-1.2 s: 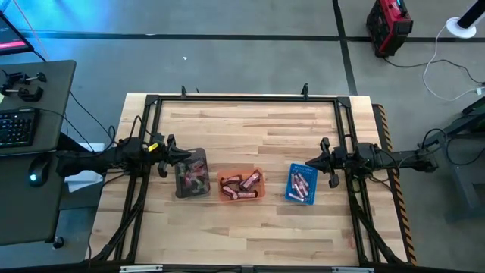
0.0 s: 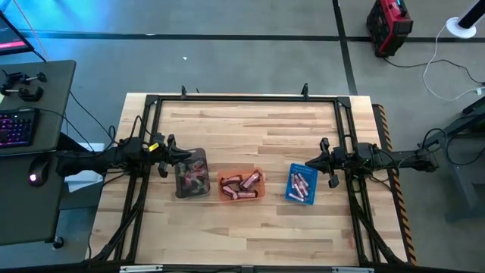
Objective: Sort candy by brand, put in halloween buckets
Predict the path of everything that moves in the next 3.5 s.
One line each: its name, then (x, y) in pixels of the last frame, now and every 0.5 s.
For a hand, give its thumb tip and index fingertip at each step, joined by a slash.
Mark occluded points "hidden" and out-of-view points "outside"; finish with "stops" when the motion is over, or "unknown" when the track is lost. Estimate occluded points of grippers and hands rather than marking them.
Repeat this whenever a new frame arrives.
human hand: outside outside outside (15, 232)/(38, 224) (19, 197)/(39, 183) (20, 187)/(36, 170) (21, 178)/(33, 160) (21, 179)/(33, 161)

